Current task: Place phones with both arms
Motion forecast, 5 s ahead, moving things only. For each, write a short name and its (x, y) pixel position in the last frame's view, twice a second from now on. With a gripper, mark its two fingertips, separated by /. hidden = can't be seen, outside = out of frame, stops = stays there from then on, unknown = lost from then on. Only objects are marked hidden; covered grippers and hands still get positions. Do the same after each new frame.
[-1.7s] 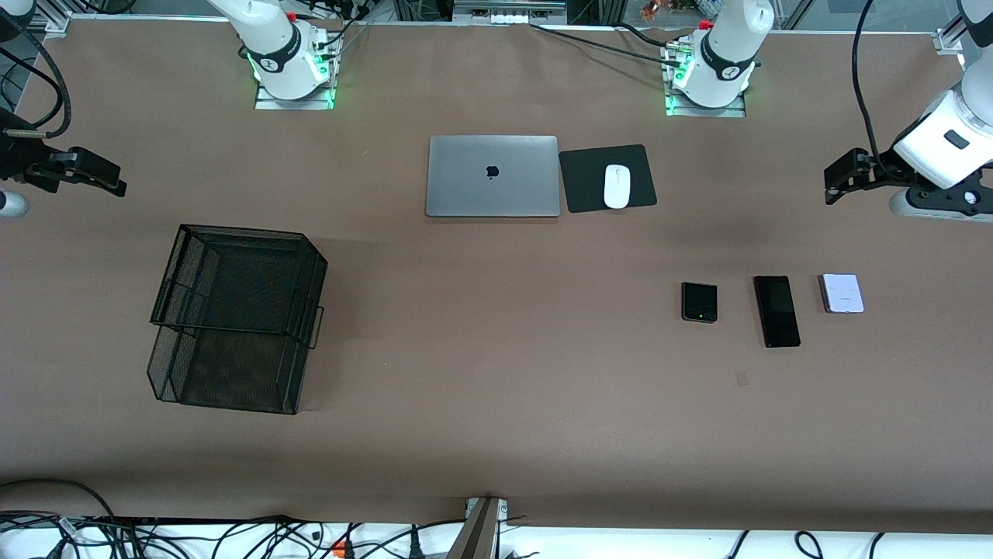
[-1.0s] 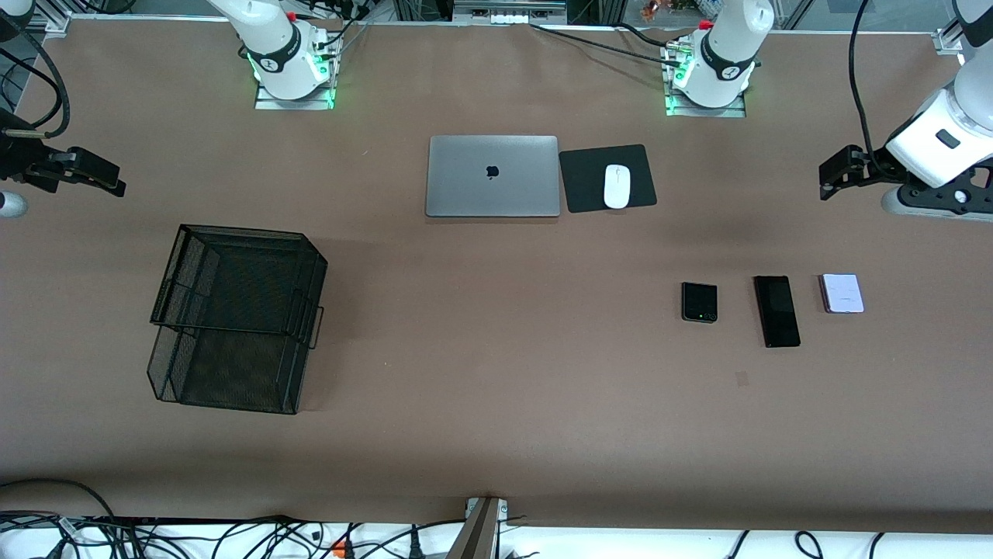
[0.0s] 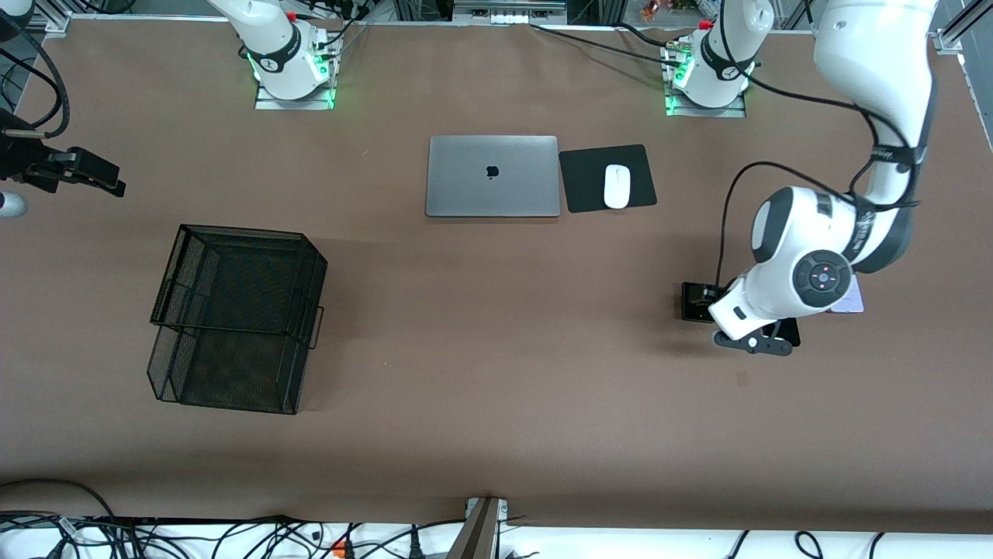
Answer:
small black folded phone: (700, 303) (700, 303) (700, 303) (678, 302) (624, 298) (557, 293) (490, 288) stops
robot's left gripper: (698, 299)/(743, 306) (679, 302)/(719, 307) (676, 299)/(712, 304) (666, 298)/(699, 303) (570, 287)/(606, 293) (471, 281)/(503, 285) (493, 289)/(535, 289) (641, 298)/(691, 291) (757, 322)/(807, 318) (756, 327)/(801, 326) (762, 319)/(805, 317)
robot's right gripper: (59, 188)/(120, 192) (59, 188)/(120, 192) (59, 188)/(120, 192) (59, 188)/(120, 192) (59, 188)/(120, 192) (59, 188)/(120, 192) (59, 188)/(120, 192) (119, 200)/(179, 198) (361, 208)/(415, 210) (451, 238)/(496, 242) (455, 270)/(496, 274)

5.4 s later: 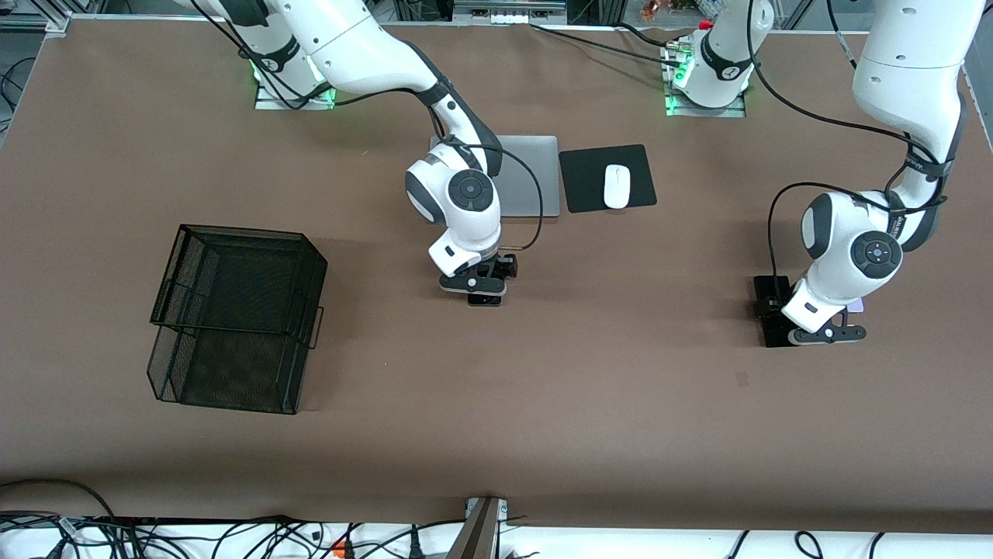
small black folded phone: (486, 287) (461, 287) (437, 287) (370, 284) (220, 276) (195, 276) (197, 284) stops
long black smartphone: (777, 311) (772, 311) (767, 311) (757, 309) (739, 303) (604, 283) (502, 277) (466, 272) stops
robot's left gripper: (762, 317)/(804, 314) (754, 316)/(793, 313) (754, 317)/(786, 315) (744, 313)/(778, 312) (714, 305)/(751, 308) (587, 285)/(622, 290) (474, 276)/(506, 278) (451, 276)/(490, 278) (541, 304)/(583, 296) (673, 302)/(720, 295) (781, 308)/(826, 297)
robot's right gripper: (461, 276)/(500, 280) (463, 278)/(501, 283) (456, 284)/(489, 289) (354, 271)/(396, 273) (197, 280)/(241, 275) (169, 278)/(207, 272) (173, 278)/(214, 275) (144, 276)/(194, 274) (178, 276)/(230, 275) (357, 267)/(407, 269) (450, 255)/(495, 256)

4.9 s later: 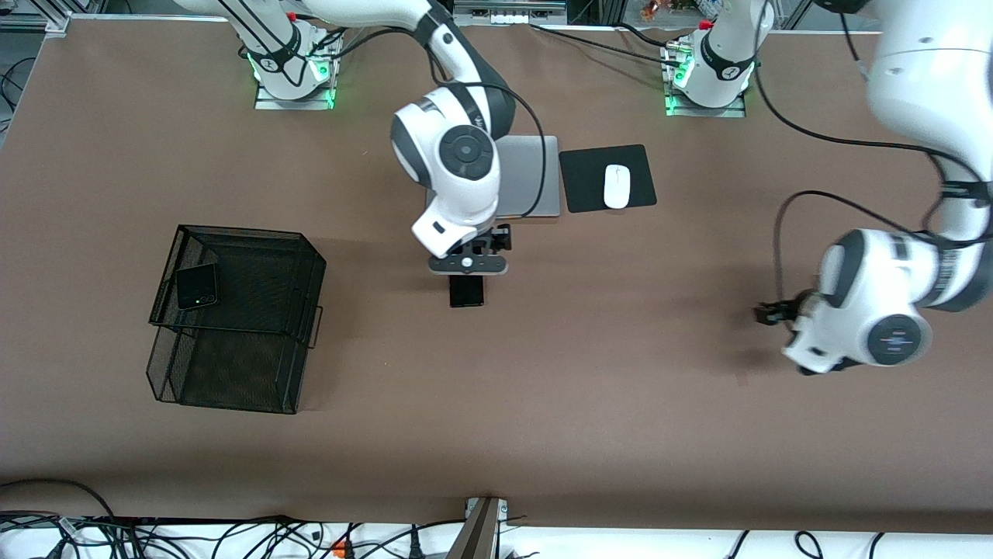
long black smartphone: (466, 272) (466, 272) (466, 272) (470, 272) (429, 264) (306, 261) (247, 268) (253, 277) (257, 284) stops
lavender folded phone: hidden (841, 293) (841, 293) (841, 293) (842, 294) (843, 297) (804, 301) hidden (500, 292) stops
robot's left gripper: (764, 306)/(810, 295) (806, 310)/(851, 305) (827, 308)/(870, 307) (824, 302)/(863, 300) (820, 299)/(857, 298) (824, 300)/(858, 302) (741, 303)/(779, 309) (551, 288)/(588, 291) (483, 289)/(516, 291) (523, 292)/(567, 292) (665, 301)/(717, 301)
robot's right gripper: (445, 252)/(490, 254) (445, 268)/(486, 267) (446, 269)/(485, 267) (452, 271)/(484, 269) (429, 253)/(467, 252) (282, 256)/(324, 255) (224, 264)/(263, 264) (238, 277)/(276, 277) (228, 279)/(274, 280) (209, 268)/(261, 267) (310, 270)/(360, 268)

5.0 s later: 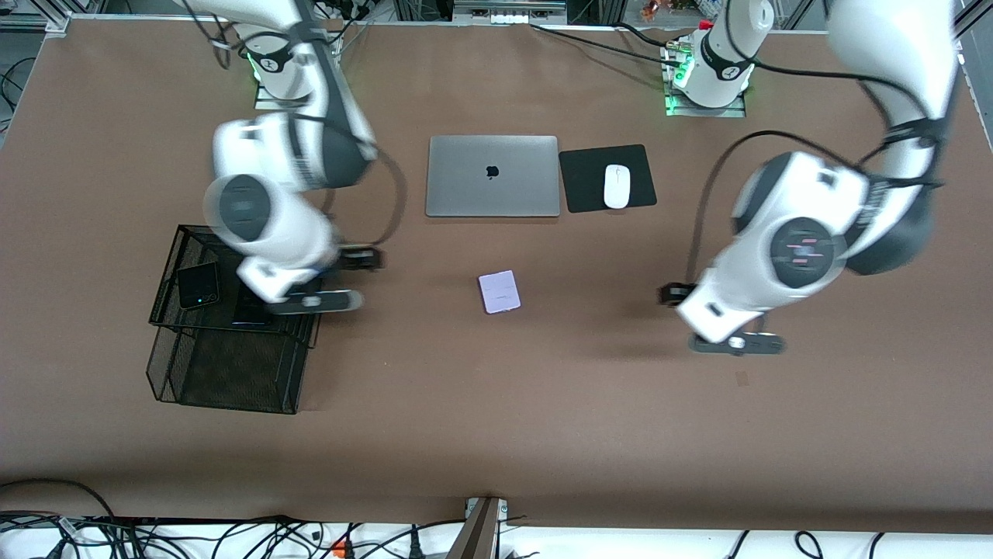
lavender folded phone: (500, 292) (500, 292) (500, 292) (500, 292) (504, 290) (475, 297) (366, 327) (256, 357) (207, 371) (228, 367) (233, 364)
robot's left gripper: (673, 301)/(724, 302) (770, 299)/(827, 301) (832, 262)/(897, 268) (875, 229)/(942, 228) (846, 201)/(912, 202) (852, 207)/(919, 210) (861, 212)/(932, 215) stops
robot's right gripper: (320, 270)/(369, 268) (443, 271)/(487, 258) (479, 282)/(518, 268) (478, 295)/(515, 282) (487, 296)/(519, 285) (479, 289)/(515, 278) (354, 287)/(400, 284) (196, 345)/(244, 345) (192, 370)/(233, 366) (208, 369)/(250, 365) (178, 357)/(225, 354)

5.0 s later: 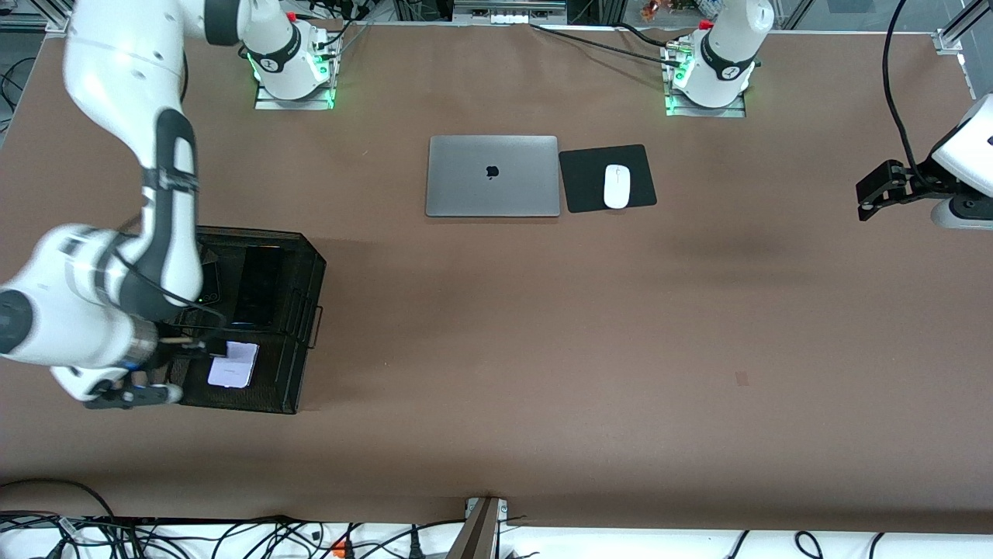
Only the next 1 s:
robot's right gripper: (174, 355)/(221, 352) (128, 301)/(184, 294) (94, 239)/(153, 235)

